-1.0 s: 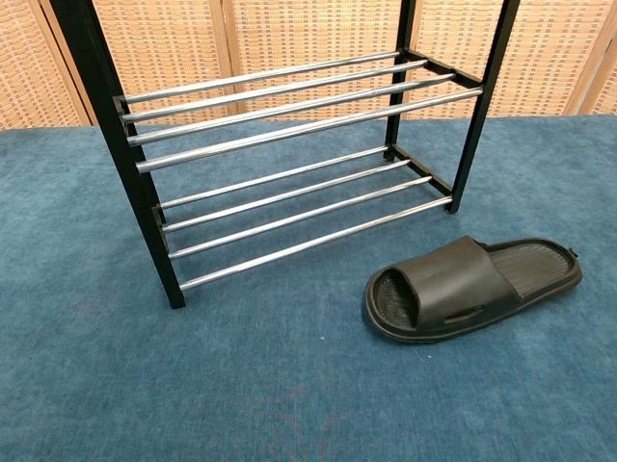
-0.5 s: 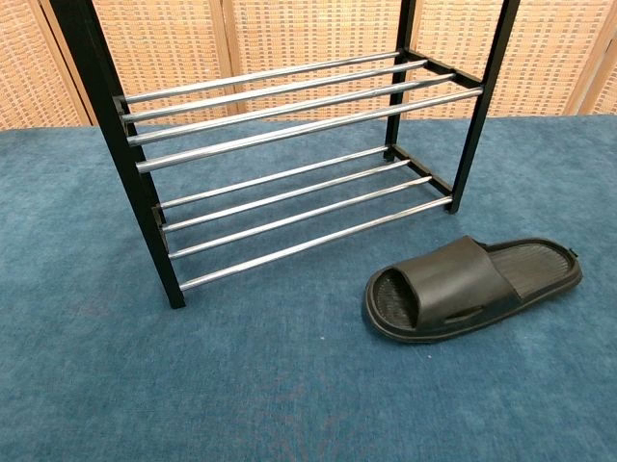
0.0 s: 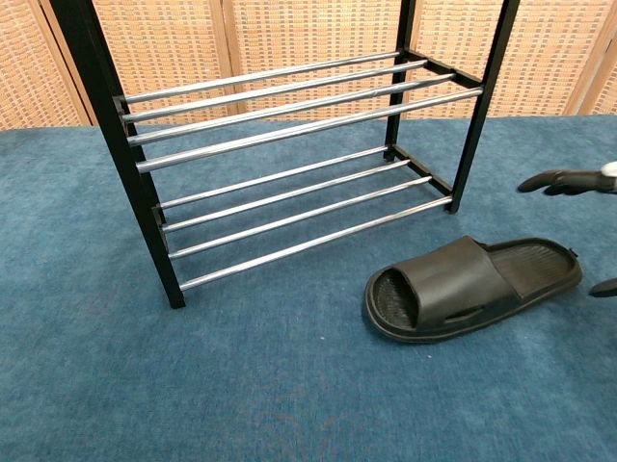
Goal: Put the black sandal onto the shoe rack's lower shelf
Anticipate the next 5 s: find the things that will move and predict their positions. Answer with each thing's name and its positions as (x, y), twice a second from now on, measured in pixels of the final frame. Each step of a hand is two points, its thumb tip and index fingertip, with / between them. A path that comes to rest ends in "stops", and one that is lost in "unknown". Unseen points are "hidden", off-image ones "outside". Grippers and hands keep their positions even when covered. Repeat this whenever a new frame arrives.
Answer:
black sandal: (469, 289) (469, 289) (469, 289) (470, 292) (475, 252) (439, 210) (357, 212) (342, 193) (356, 189) (381, 183) (382, 179)
five-fingered robot hand: (590, 293)/(519, 189) (542, 307)/(469, 222) (546, 314)/(473, 233) (542, 314)/(486, 252) (546, 284)/(503, 220) (490, 245)/(475, 184) (393, 247)/(403, 194) (366, 228)/(389, 181) (368, 221)/(400, 182) (383, 211)/(419, 176) (381, 198)/(415, 161)

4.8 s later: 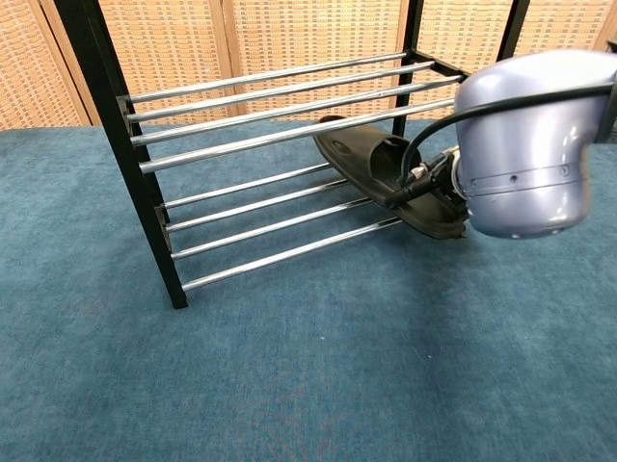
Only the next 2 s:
black sandal: (390, 177) (368, 182) stops
five-fingered robot hand: (386, 202)/(424, 167) (374, 191)/(401, 150) (369, 197)/(400, 152) (389, 206)/(403, 152) (520, 274)/(476, 170)

